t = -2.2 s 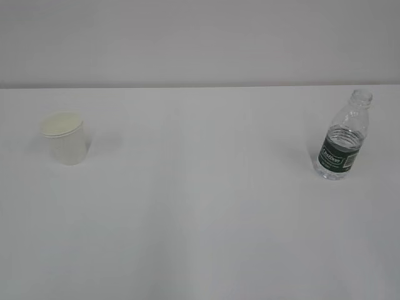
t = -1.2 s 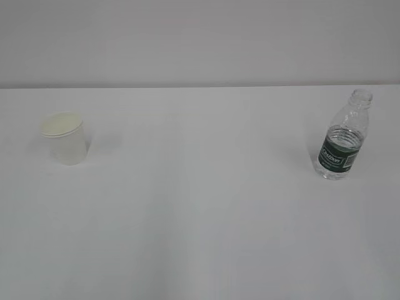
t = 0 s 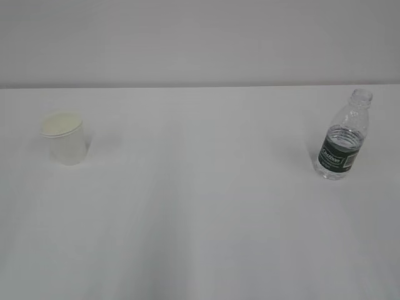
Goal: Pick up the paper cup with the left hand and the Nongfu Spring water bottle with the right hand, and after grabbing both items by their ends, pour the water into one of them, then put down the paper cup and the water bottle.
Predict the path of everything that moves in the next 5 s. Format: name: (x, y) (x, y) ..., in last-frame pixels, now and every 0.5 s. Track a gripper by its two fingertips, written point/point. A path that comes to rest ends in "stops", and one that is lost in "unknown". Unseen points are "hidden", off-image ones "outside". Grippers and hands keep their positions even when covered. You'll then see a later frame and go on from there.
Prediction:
robot's left gripper: outside outside outside outside outside outside/(25, 119) (18, 129)/(46, 130) (35, 161)/(61, 163) (39, 167)/(64, 169) stops
robot's right gripper: outside outside outside outside outside (388, 134)/outside (361, 139)/(396, 137) (350, 176)/(383, 172) (334, 177)/(367, 174) (327, 172)/(363, 170) (324, 154)/(360, 152)

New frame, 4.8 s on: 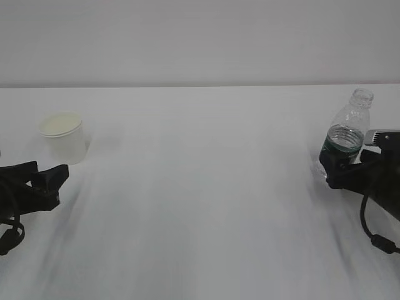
clear water bottle with green label: (344, 137) (344, 137) (344, 137) (344, 137) (346, 137) (346, 136) (342, 136) (344, 138) (348, 139) (351, 141) (351, 141)
robot's right gripper: (325, 159)/(360, 157) (322, 152)/(357, 151) (321, 149)/(355, 148) (321, 145)/(354, 144) (323, 145)/(352, 144) (323, 145)/(346, 143) (322, 145)/(344, 143) (315, 149)/(337, 144) (328, 147)/(352, 141) (329, 156)/(353, 149) (332, 155)/(351, 149)

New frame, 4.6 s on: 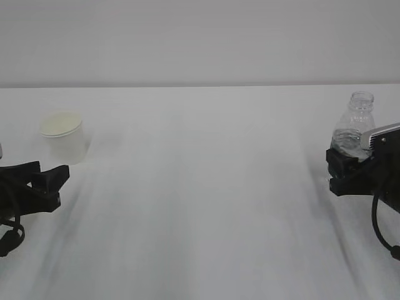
robot's left gripper: (42, 167)/(65, 170) (42, 167)/(66, 170) (43, 167)/(66, 171) (43, 167)/(66, 171) (43, 167)/(66, 171) (43, 165)/(66, 169) (50, 172)/(75, 177) (42, 150)/(78, 155) (41, 152)/(77, 154) (51, 150)/(84, 152) (55, 148)/(85, 148)

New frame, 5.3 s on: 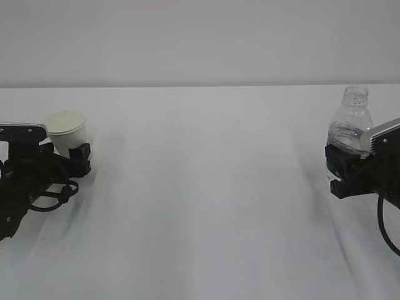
white paper cup: (68, 136) (67, 136) (67, 136) (67, 136) (68, 136) (70, 136) (97, 144) (126, 152) (178, 171) (226, 173) (245, 177)
robot's left gripper: (57, 147)/(87, 147) (55, 142)/(88, 143) (58, 140)/(91, 142) (59, 135)/(92, 136) (63, 135)/(88, 136) (70, 135)/(91, 137) (91, 142)/(109, 148) (133, 148)/(147, 159) (185, 178)/(196, 193) (244, 168)/(253, 185) (253, 176)/(262, 195)

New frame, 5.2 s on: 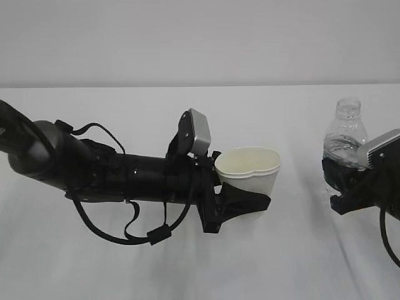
white paper cup: (248, 181) (255, 183) (256, 182) (256, 182) (258, 184) (266, 190) (277, 194) (287, 197) (289, 194) (302, 206) (308, 207)
clear water bottle with green label: (344, 150) (355, 139) (368, 130) (372, 132) (384, 127) (387, 132) (385, 138) (382, 138) (379, 142) (379, 145) (379, 149)
robot's left gripper: (259, 181)/(267, 201) (264, 182)/(273, 203) (264, 182)/(273, 203) (264, 182)/(273, 202) (264, 182)/(273, 202) (274, 193)/(284, 214) (286, 193)/(295, 215) (296, 197)/(306, 220) (298, 194)/(308, 217) (309, 201)/(318, 225) (318, 201)/(328, 226)
robot's right gripper: (325, 164)/(344, 154) (334, 147)/(354, 136) (345, 143)/(366, 131) (348, 148)/(369, 136) (362, 146)/(385, 133) (365, 150)/(387, 136) (367, 157)/(387, 140) (367, 158)/(385, 138) (366, 162)/(382, 140) stops

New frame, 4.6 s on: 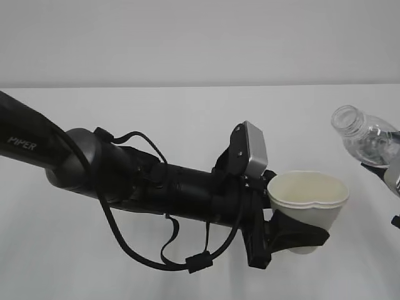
white paper cup: (307, 211) (308, 205) (309, 199) (309, 200) (309, 202) (309, 203) stops
clear water bottle with green label: (379, 146) (379, 150) (378, 153) (376, 157) (376, 158) (375, 156) (375, 154) (375, 151) (376, 147) (376, 144) (376, 144)
robot's left gripper: (316, 208)/(326, 234) (318, 199)/(328, 225) (317, 197)/(327, 222) (317, 199)/(327, 224) (317, 202)/(327, 227) (317, 204)/(327, 229) stops
robot's right gripper: (367, 163)/(381, 139) (369, 165)/(381, 141) (371, 166)/(381, 141) (372, 168)/(380, 142) (375, 167)/(381, 141) (378, 162)/(384, 136) (378, 157)/(382, 131) (379, 150)/(384, 124) (380, 146)/(384, 121) (381, 145)/(385, 120) (381, 143)/(385, 118)

